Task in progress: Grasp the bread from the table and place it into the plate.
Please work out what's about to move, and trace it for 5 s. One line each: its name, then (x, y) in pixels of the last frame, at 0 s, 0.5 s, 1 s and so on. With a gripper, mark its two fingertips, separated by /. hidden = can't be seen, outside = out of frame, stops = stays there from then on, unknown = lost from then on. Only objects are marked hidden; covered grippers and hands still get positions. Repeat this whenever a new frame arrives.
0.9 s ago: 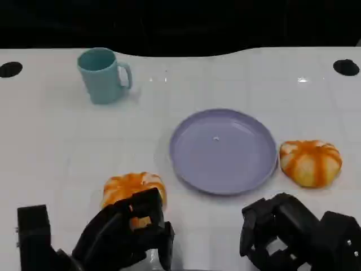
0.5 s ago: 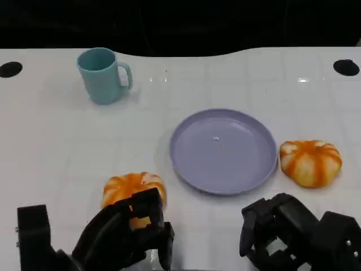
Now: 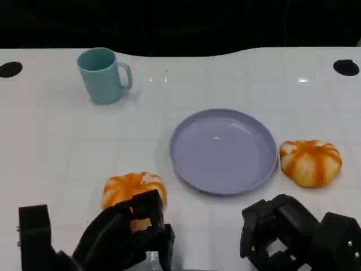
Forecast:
orange-striped bread roll: (134, 200) (134, 200) (134, 200) (134, 200) (134, 200) (134, 200) (133, 200) (135, 199) (136, 195) (136, 187) (145, 169)
left gripper: (173, 235)/(168, 270) (170, 228)/(167, 263) (161, 229)/(175, 202) (147, 231)/(173, 170) (132, 234)/(163, 160) (127, 233)/(161, 162) (128, 235)/(159, 170) (133, 230)/(158, 177) (138, 221)/(154, 181) (134, 213)/(148, 177) (142, 198)/(155, 162)

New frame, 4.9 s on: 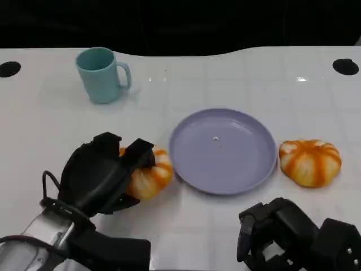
orange-striped bread roll: (142, 173) (158, 155) (192, 143) (207, 141) (209, 153) (211, 162) stops
left gripper: (139, 201)/(152, 165) (154, 186)/(166, 148) (183, 176)/(199, 137) (202, 167)/(215, 133) (200, 170)/(221, 126) (196, 171)/(226, 120) (189, 167)/(218, 126) (189, 185)/(190, 173) (177, 209)/(166, 223) (175, 219)/(167, 243) (173, 229)/(169, 263)

